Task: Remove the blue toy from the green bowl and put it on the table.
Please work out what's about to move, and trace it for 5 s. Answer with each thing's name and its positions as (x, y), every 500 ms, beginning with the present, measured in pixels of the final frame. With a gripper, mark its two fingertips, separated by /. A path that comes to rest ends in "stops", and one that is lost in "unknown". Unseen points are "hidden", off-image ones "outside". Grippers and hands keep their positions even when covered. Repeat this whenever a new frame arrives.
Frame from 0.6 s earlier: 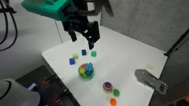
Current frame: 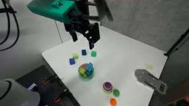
blue toy: (88, 67) (88, 67) (88, 67) (88, 67) (88, 67) (88, 67) (88, 67) (90, 65) (93, 63) (97, 60) (97, 65)
gripper: (91, 49)/(76, 42) (93, 46)/(81, 40) (92, 50)/(82, 44) (91, 56)/(82, 51) (90, 61)/(83, 56) (90, 66)/(84, 61) (90, 69)/(84, 64) (90, 68)/(87, 65) (92, 66)/(89, 63) (99, 61)/(96, 59) (105, 60)/(98, 55)

